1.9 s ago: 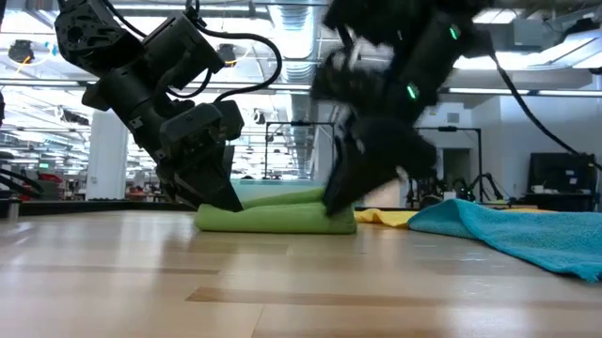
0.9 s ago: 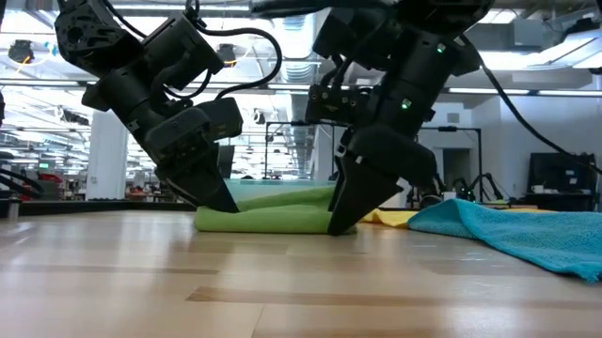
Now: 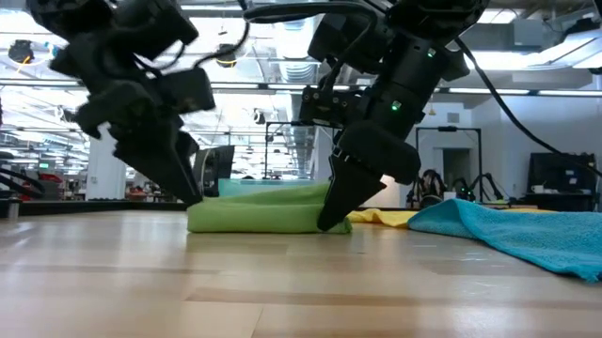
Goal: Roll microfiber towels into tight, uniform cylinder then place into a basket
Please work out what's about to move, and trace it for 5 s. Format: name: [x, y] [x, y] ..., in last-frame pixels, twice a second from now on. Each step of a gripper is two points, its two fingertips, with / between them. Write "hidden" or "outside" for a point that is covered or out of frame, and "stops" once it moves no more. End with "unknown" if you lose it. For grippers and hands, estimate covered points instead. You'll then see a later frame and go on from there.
green microfiber towel: [270, 211] [270, 211] [270, 211] [264, 214] [259, 217] [254, 219] [239, 207] [234, 204] [226, 213] [220, 221] [219, 220]
robot's left gripper: [202, 201]/[194, 199] [202, 180]/[183, 187] [216, 217]/[201, 229] [221, 243]/[217, 247] [165, 217]/[163, 216] [163, 225]/[164, 224] [140, 231]/[142, 230] [135, 230]/[138, 229] [133, 229]/[135, 228] [132, 228]/[134, 225] [131, 235]/[145, 217]
robot's right gripper: [331, 242]/[330, 241] [330, 242]/[330, 241] [331, 243]/[330, 242] [329, 241]/[328, 240] [341, 241]/[340, 241] [314, 211]/[315, 215] [322, 212]/[320, 229] [265, 107]/[250, 105] [273, 183]/[259, 172] [290, 236]/[282, 224] [297, 251]/[296, 250]

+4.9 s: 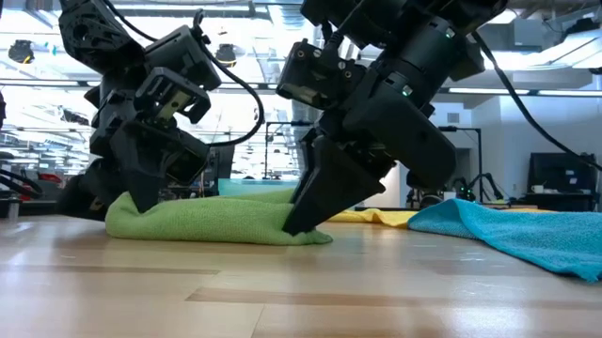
green microfiber towel: [219, 221] [219, 220] [220, 216] [223, 218] [229, 219] [232, 219] [201, 217] [170, 216] [143, 215] [137, 214] [134, 214]
robot's left gripper: [131, 233]/[143, 220] [133, 230]/[138, 207] [146, 175]/[144, 159] [153, 153]/[124, 151] [172, 215]/[149, 228] [169, 246]/[160, 253] [126, 257]/[122, 257] [109, 238]/[109, 235] [61, 229]/[64, 225] [56, 223]/[60, 218] [57, 222]/[60, 217]
robot's right gripper: [296, 251]/[293, 246] [300, 255]/[299, 254] [302, 256]/[301, 255] [301, 256]/[300, 255] [302, 256]/[301, 255] [305, 258]/[303, 257] [320, 265]/[315, 262] [308, 237]/[301, 230] [303, 191]/[296, 181] [255, 178]/[243, 165] [245, 222]/[218, 187]

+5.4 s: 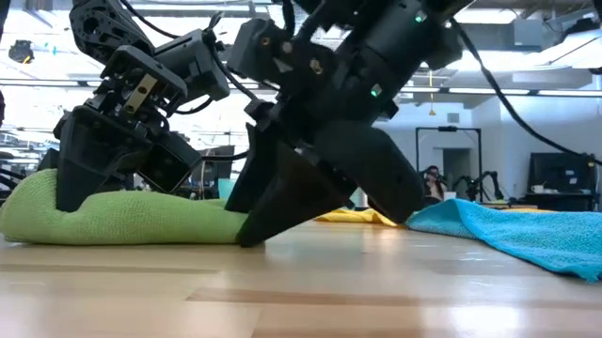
green microfiber towel: [129, 215] [132, 215] [143, 218] [142, 220] [145, 221] [154, 217] [164, 218] [173, 223] [174, 222] [170, 219] [165, 219]
robot's left gripper: [54, 222]/[58, 217] [56, 223]/[60, 216] [75, 231]/[78, 222] [57, 247]/[52, 219] [59, 245]/[41, 224] [66, 178]/[43, 162] [86, 156]/[49, 155] [116, 234]/[93, 241] [100, 253]/[87, 251] [64, 260]/[45, 251] [69, 258]/[54, 246]
robot's right gripper: [239, 238]/[227, 213] [234, 229]/[233, 224] [236, 211]/[236, 211] [238, 220]/[239, 220] [238, 222]/[238, 222] [238, 220]/[239, 221] [237, 218]/[238, 218] [236, 217]/[237, 218] [231, 212]/[240, 226] [237, 127]/[237, 150] [228, 175]/[217, 168]

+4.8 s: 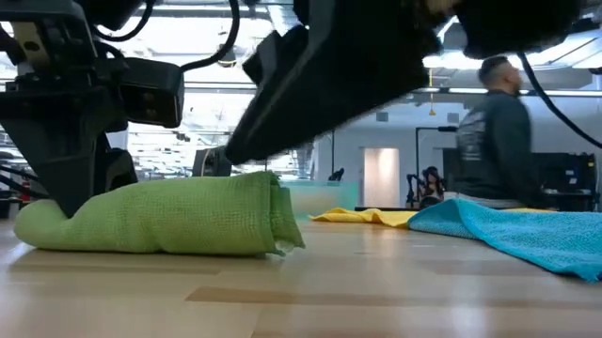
green microfiber towel: [167, 217] [162, 223] [160, 223] [164, 220] [165, 220] [165, 220] [162, 223] [162, 223] [179, 212] [218, 182] [254, 149]
robot's left gripper: [69, 259]/[54, 248] [67, 258]/[53, 246] [67, 258]/[53, 246] [68, 258]/[54, 246] [69, 258]/[54, 246] [68, 258]/[55, 246] [77, 256]/[67, 244] [89, 250]/[88, 250] [113, 217]/[113, 217] [182, 177]/[182, 177] [232, 132]/[232, 132]
robot's right gripper: [242, 128]/[222, 137] [220, 210]/[212, 197] [227, 217]/[230, 218] [218, 122]/[220, 137] [227, 146]/[232, 174] [235, 163]/[244, 184] [235, 237]/[250, 247] [230, 237]/[232, 240] [237, 219]/[239, 221] [254, 168]/[255, 169] [269, 136]/[270, 137]

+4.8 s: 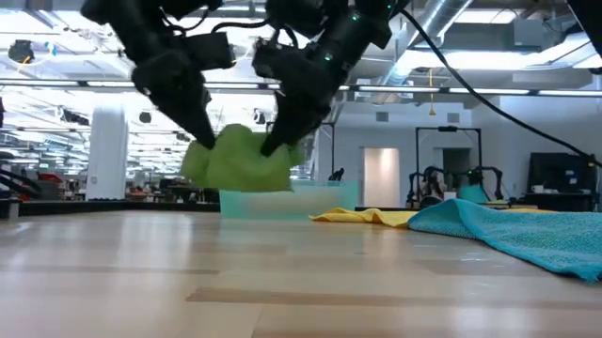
green microfiber towel: [243, 161] [271, 131] [277, 166] [280, 191] [281, 197] [282, 199] stops
robot's left gripper: [216, 146]/[216, 146] [249, 117]/[249, 117] [260, 159]/[260, 159] [252, 182]/[252, 182] [245, 186]/[245, 186] [241, 187]/[240, 189] [249, 180]/[247, 181] [243, 176]/[241, 176] [233, 141]/[232, 140] [229, 124]/[226, 122] [211, 118]/[208, 115]
robot's right gripper: [261, 151]/[262, 152] [286, 126]/[286, 126] [299, 155]/[298, 153] [304, 181]/[303, 179] [302, 193]/[301, 191] [304, 197]/[298, 190] [304, 195]/[298, 187] [312, 187]/[307, 180] [307, 143]/[306, 143] [280, 131]/[284, 134] [278, 127]/[279, 128]

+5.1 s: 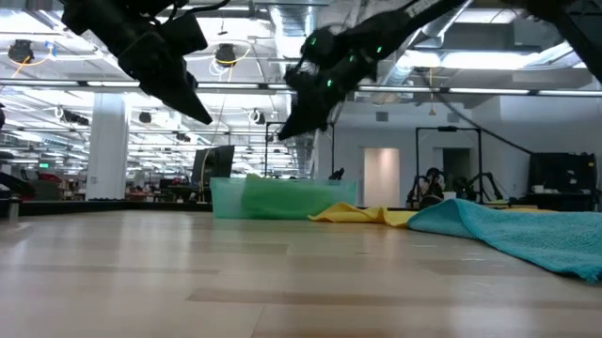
robot's left gripper: [212, 119]/[209, 116] [207, 124]/[205, 123] [207, 126]/[204, 124] [204, 128]/[202, 126] stops
robot's right gripper: [274, 136]/[275, 136] [272, 171]/[273, 172] [276, 179]/[277, 179] [259, 173]/[259, 173] [266, 179]/[266, 179] [266, 168]/[266, 169] [294, 160]/[294, 160] [297, 183]/[297, 183] [297, 191]/[297, 191] [294, 186]/[294, 187] [285, 117]/[285, 117]

